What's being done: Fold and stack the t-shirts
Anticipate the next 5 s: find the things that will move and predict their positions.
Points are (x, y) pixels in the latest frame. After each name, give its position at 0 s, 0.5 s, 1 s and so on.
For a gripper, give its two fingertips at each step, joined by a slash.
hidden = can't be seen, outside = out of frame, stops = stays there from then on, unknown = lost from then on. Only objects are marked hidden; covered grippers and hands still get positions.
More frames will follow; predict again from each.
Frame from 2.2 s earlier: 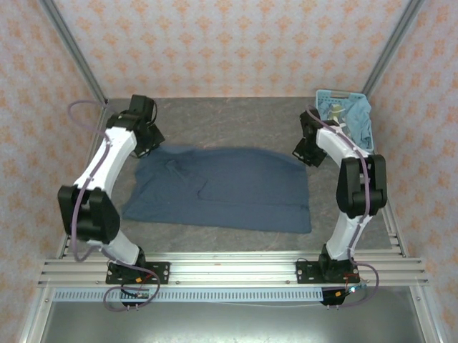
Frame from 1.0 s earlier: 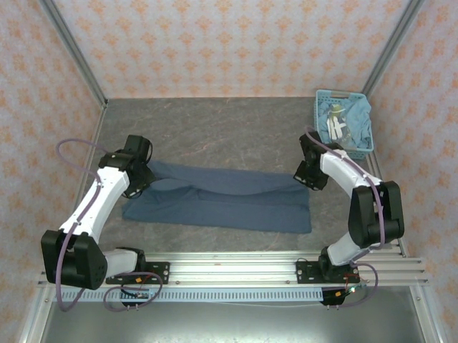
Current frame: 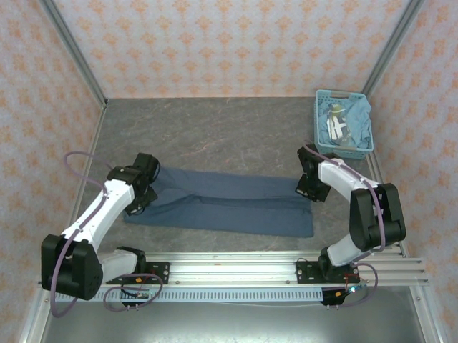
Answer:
robot's left gripper: (140, 204)/(140, 204) (139, 208)/(139, 208) (139, 211)/(139, 211) (141, 216)/(141, 216) (145, 217)/(145, 217) (160, 217)/(160, 217) (151, 216)/(151, 216) (140, 211)/(140, 211) (129, 205)/(138, 201) (143, 201)/(150, 196) (164, 205)/(167, 201)
robot's right gripper: (309, 198)/(309, 198) (311, 199)/(311, 199) (312, 198)/(312, 198) (308, 197)/(315, 199) (302, 200)/(307, 201) (301, 200)/(306, 201) (300, 198)/(305, 199) (300, 199)/(305, 201) (300, 199)/(305, 200) (296, 193)/(301, 194) (291, 195)/(295, 196)

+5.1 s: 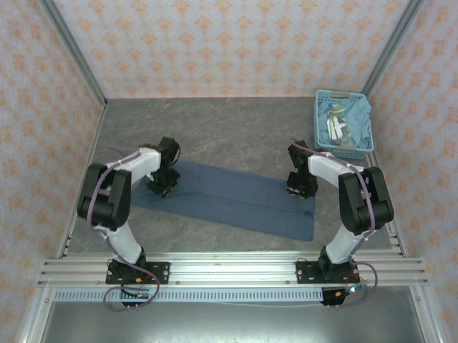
dark blue t-shirt: (223, 198) (242, 175) (242, 172) (243, 170) (243, 170) (243, 170) (242, 170) (241, 158) (240, 149) stops
robot's left gripper: (167, 193)/(170, 190) (203, 131)/(206, 127) (226, 117)/(232, 109) (214, 165)/(223, 160) (217, 239)/(228, 236) (228, 240)/(228, 240) (218, 239)/(218, 239) (218, 206)/(218, 206) (218, 166)/(218, 166) (215, 156)/(225, 150) (210, 189)/(221, 179)
robot's right gripper: (294, 196)/(298, 196) (276, 216)/(280, 218) (254, 209)/(264, 216) (278, 202)/(289, 207) (275, 231)/(286, 235) (274, 234)/(278, 235) (274, 237)/(274, 237) (270, 209)/(270, 209) (266, 165)/(266, 165) (258, 154)/(269, 157) (267, 173)/(279, 179)

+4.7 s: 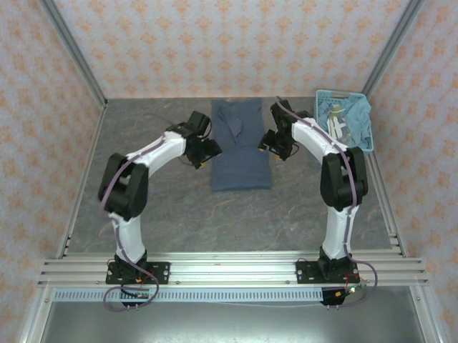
dark blue t-shirt: (240, 146) (240, 146) (240, 144) (239, 139) (245, 177) (246, 186) (245, 177) (244, 174) (244, 171) (244, 171) (210, 158)
robot's left gripper: (207, 162)/(220, 154) (214, 193)/(223, 183) (224, 183)/(224, 183) (222, 170)/(222, 170) (218, 214)/(218, 214) (214, 216)/(214, 216) (222, 181)/(222, 181) (219, 145)/(226, 139) (215, 169)/(225, 158) (243, 203)/(251, 189) (234, 185)/(235, 185)
robot's right gripper: (261, 151)/(274, 156) (264, 183)/(275, 190) (264, 184)/(264, 185) (266, 166)/(266, 166) (270, 213)/(270, 213) (276, 219)/(276, 219) (275, 187)/(275, 187) (269, 148)/(275, 154) (276, 149)/(289, 158) (274, 176)/(284, 187) (278, 175)/(288, 185)

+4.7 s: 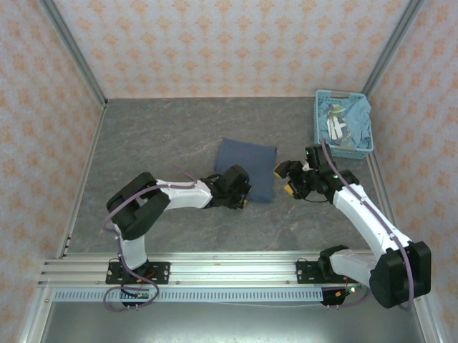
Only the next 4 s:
dark blue t-shirt: (244, 171) (188, 149) (150, 129) (142, 120) stops
robot's left gripper: (247, 199)/(251, 191) (203, 174)/(203, 174) (153, 139)/(153, 139) (140, 142)/(145, 133) (131, 141)/(142, 119) (117, 170)/(140, 152) (126, 175)/(152, 169) (124, 163)/(149, 157) (131, 161)/(156, 156)
robot's right gripper: (274, 175)/(284, 185) (279, 174)/(289, 185) (276, 171)/(286, 181) (272, 163)/(282, 173) (268, 148)/(280, 159) (299, 145)/(322, 158) (316, 171)/(342, 175) (318, 160)/(343, 166) (313, 156)/(337, 160)

